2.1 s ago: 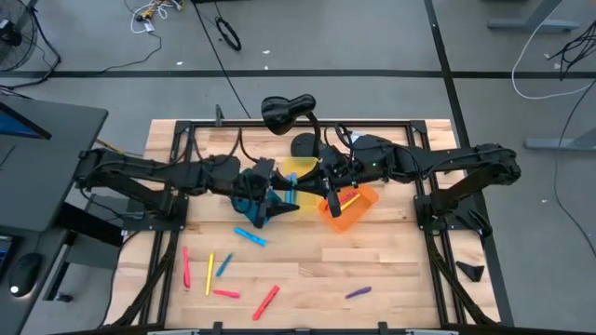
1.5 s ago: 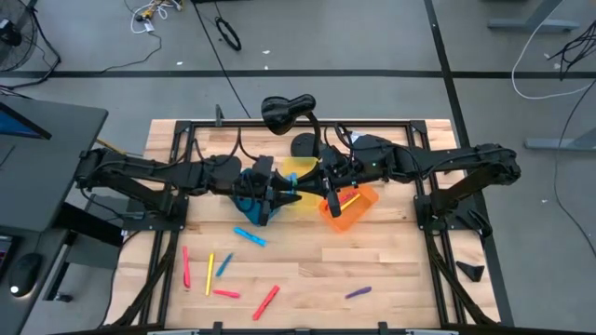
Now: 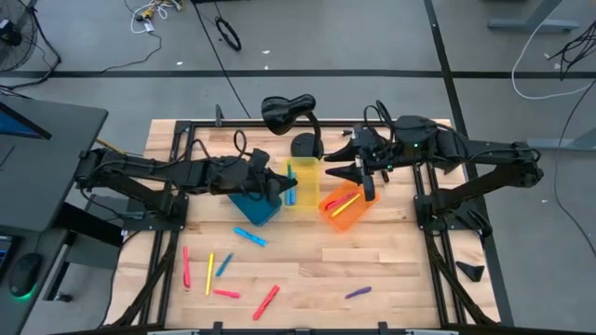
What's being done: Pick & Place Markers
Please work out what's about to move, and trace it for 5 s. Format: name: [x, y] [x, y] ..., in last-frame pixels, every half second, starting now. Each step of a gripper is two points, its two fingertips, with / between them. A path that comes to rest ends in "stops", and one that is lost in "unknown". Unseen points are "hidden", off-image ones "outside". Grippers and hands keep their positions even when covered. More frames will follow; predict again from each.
green marker: [290, 180] [275, 187] [264, 190] stops
robot's left gripper: [295, 180]/[297, 182] [280, 192]/[282, 192] [267, 192]/[269, 191] [260, 189]/[262, 187] [260, 193]/[263, 191] [264, 196]/[266, 194] [263, 199]/[267, 195] [261, 202]/[270, 194] [256, 197]/[266, 191] [259, 189]/[269, 193] [265, 204]/[266, 215]

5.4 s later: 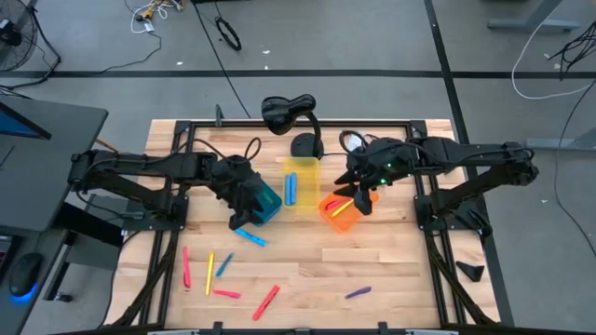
purple marker: [359, 292] [359, 292] [359, 292] hidden hidden hidden hidden hidden [348, 275] [324, 256] [310, 245]
robot's right gripper: [333, 192]/[334, 183] [344, 231]/[343, 222] [355, 270]/[352, 260] [364, 291]/[361, 281] [360, 298]/[356, 289] [361, 299]/[358, 290] [361, 297]/[360, 293] [361, 296]/[361, 296] [352, 285]/[352, 284] [325, 259]/[325, 259] [306, 247]/[306, 247]

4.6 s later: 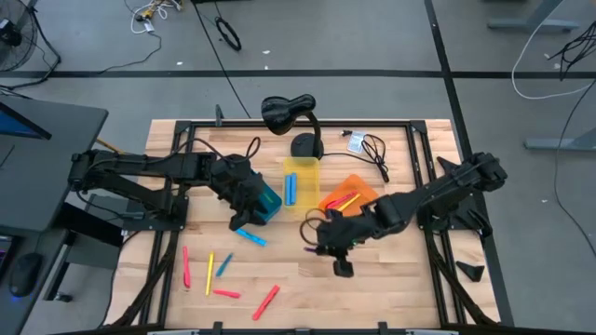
purple marker: [318, 251] [308, 243] [302, 237] [302, 236] [301, 235] [298, 230] [295, 222] [293, 214] [291, 213] [290, 213] [281, 216]
robot's left gripper: [268, 213]/[267, 223] [270, 212]/[268, 223] [277, 215]/[274, 226] [287, 216]/[286, 227] [289, 208]/[295, 213] [284, 200]/[291, 199] [288, 201]/[295, 200] [289, 203]/[295, 202] [290, 201]/[292, 201] [288, 202]/[290, 202] [280, 209]/[282, 208]
robot's right gripper: [318, 254]/[318, 254] [305, 246]/[305, 246] [301, 238]/[301, 237] [301, 238]/[301, 238] [301, 238]/[301, 238] [299, 231]/[299, 231] [293, 219]/[293, 219] [290, 212]/[290, 212] [290, 212]/[290, 211] [297, 214]/[299, 208] [316, 214]/[318, 205]

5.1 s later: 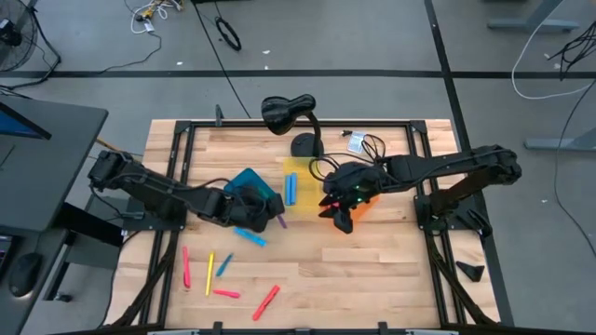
purple marker: [278, 217] [267, 211] [261, 195] stops
robot's left gripper: [278, 209]/[280, 208] [265, 205]/[267, 203] [258, 194]/[260, 192] [257, 194]/[259, 193] [255, 192]/[257, 190] [256, 193]/[258, 191] [254, 194]/[261, 188] [255, 193]/[263, 186] [256, 184]/[264, 179] [249, 198]/[258, 196] [229, 224]/[238, 225]
robot's right gripper: [318, 215]/[319, 206] [325, 217]/[325, 208] [326, 217]/[326, 208] [332, 218]/[331, 208] [331, 218]/[330, 208] [328, 218]/[328, 208] [328, 218]/[327, 208] [327, 217]/[326, 208] stops

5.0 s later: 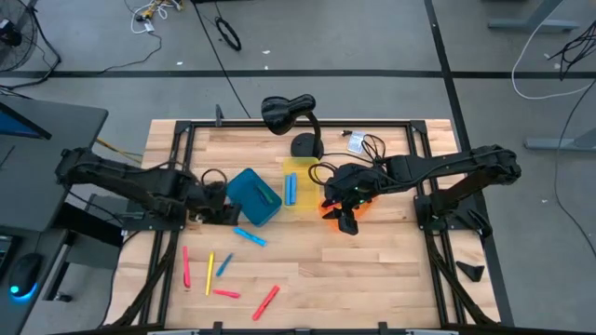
yellow marker: [210, 274] [210, 274] [210, 274] [210, 274] [210, 274] hidden hidden [212, 274] [218, 263] [241, 244] [257, 235]
robot's left gripper: [229, 224]/[238, 225] [214, 250]/[224, 250] [202, 268]/[212, 268] [202, 272]/[213, 274] [202, 275]/[213, 277] [204, 279]/[215, 281] [207, 279]/[212, 280] [209, 279]/[211, 279] [212, 267]/[214, 268] [242, 249]/[243, 250] [257, 239]/[258, 241]

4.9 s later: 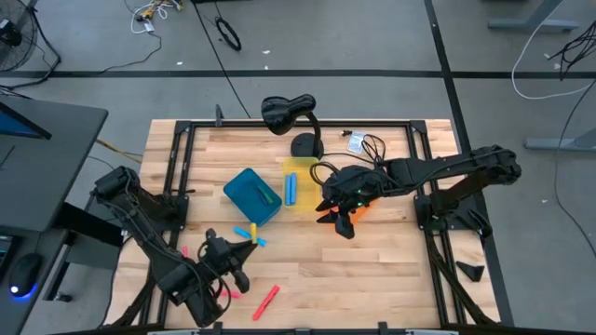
yellow marker: [253, 239] [273, 219] [295, 204] [307, 203] [311, 203] [324, 204] [338, 204] [349, 204] [350, 201] [352, 198] [353, 196]
robot's left gripper: [255, 242]/[257, 243] [270, 223]/[271, 225] [297, 201]/[298, 203] [305, 195]/[305, 197] [305, 195]/[306, 197] [305, 192]/[307, 199] [304, 201]/[306, 208] [304, 208]/[305, 215] stops
robot's right gripper: [317, 221]/[316, 211] [314, 220]/[313, 210] [302, 214]/[300, 204] [298, 210]/[296, 199] [298, 207]/[297, 204] [300, 210]/[300, 209] [328, 215]/[328, 215] [356, 211]/[356, 211] [373, 189]/[373, 189] [367, 185]/[367, 185] [363, 191]/[363, 191]

